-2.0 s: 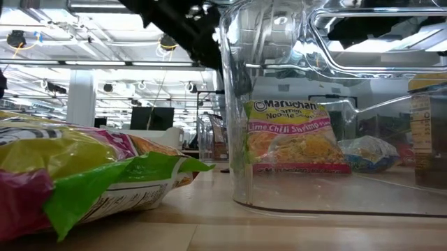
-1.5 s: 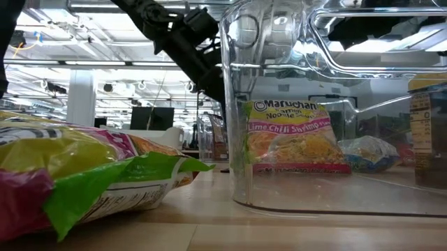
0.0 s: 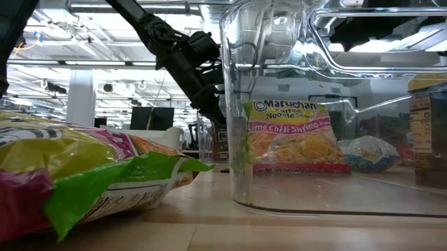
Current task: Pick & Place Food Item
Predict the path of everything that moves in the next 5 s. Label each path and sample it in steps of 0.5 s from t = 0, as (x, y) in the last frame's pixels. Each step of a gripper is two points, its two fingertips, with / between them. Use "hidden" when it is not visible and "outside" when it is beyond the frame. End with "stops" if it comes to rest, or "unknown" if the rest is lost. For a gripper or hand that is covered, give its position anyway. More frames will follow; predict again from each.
robot's left gripper: (225, 127)/(226, 128) (225, 127)/(226, 127) (228, 124)/(229, 125) (231, 121)/(233, 122) (233, 117)/(235, 117) (226, 65)/(229, 62) (196, 40)/(197, 37) (172, 33)/(172, 31) (170, 12)/(170, 10) outside outside

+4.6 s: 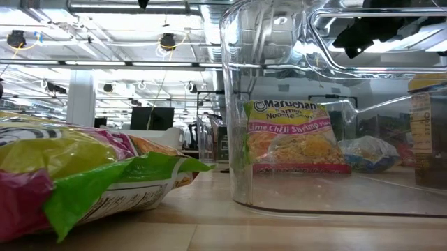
robot's right gripper: (336, 45)/(334, 47) (336, 45)/(334, 47) (342, 45)/(341, 49) (373, 24)/(371, 29) outside outside outside outside outside outside/(428, 54) outside/(415, 58)

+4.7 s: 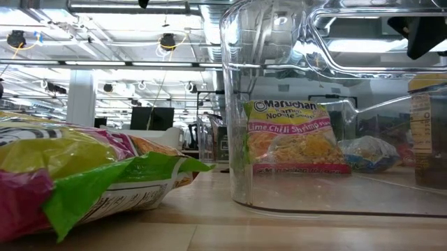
honey bottle with yellow cap: (433, 131) (433, 131) (433, 131) (433, 131) (431, 130) (430, 130) (429, 130) (428, 130) (427, 130) (430, 124) (441, 80)
robot's right gripper: outside/(416, 58) outside/(415, 59) outside/(411, 89) outside/(419, 135) outside/(403, 139) outside/(410, 139) outside/(415, 139) outside/(416, 139) outside/(416, 139) outside/(417, 138) outside

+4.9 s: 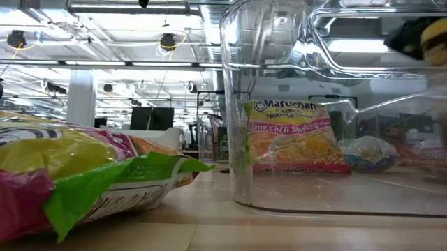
honey bottle with yellow cap: (441, 80) hidden hidden hidden hidden hidden hidden (270, 61) (273, 73) (273, 92) (274, 110)
clear plastic bin: (346, 106) (337, 106) (333, 107) stops
robot's right gripper: outside outside outside outside outside outside (278, 36)/(273, 44) (271, 67)/(273, 73) (265, 79)/(270, 85) (262, 105)/(269, 109) (262, 109)/(269, 112)

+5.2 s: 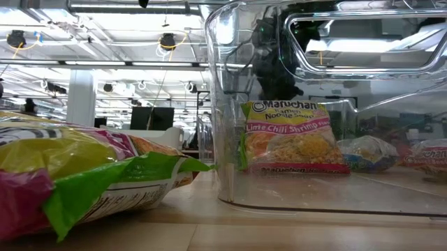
honey bottle with yellow cap: (274, 117) (274, 125) (273, 131) (270, 137) hidden hidden hidden hidden hidden hidden hidden
robot's right gripper: (262, 113)/(270, 115) (261, 113)/(271, 116) (263, 121)/(274, 123) (261, 133)/(272, 134) (258, 132)/(270, 134) (259, 140)/(270, 141) (256, 139)/(268, 140) (255, 139)/(266, 139) (253, 138)/(264, 139) (255, 139)/(266, 140) (252, 136)/(266, 138)

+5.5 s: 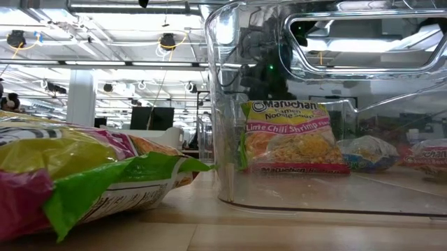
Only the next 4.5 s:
robot's right gripper: (252, 126)/(266, 127) (252, 113)/(266, 115) (253, 76)/(265, 80) (270, 53)/(278, 61) (302, 45)/(304, 57) (328, 36)/(324, 53) (332, 38)/(328, 54) (408, 37)/(393, 73) outside/(439, 78) (434, 95)/(411, 109)

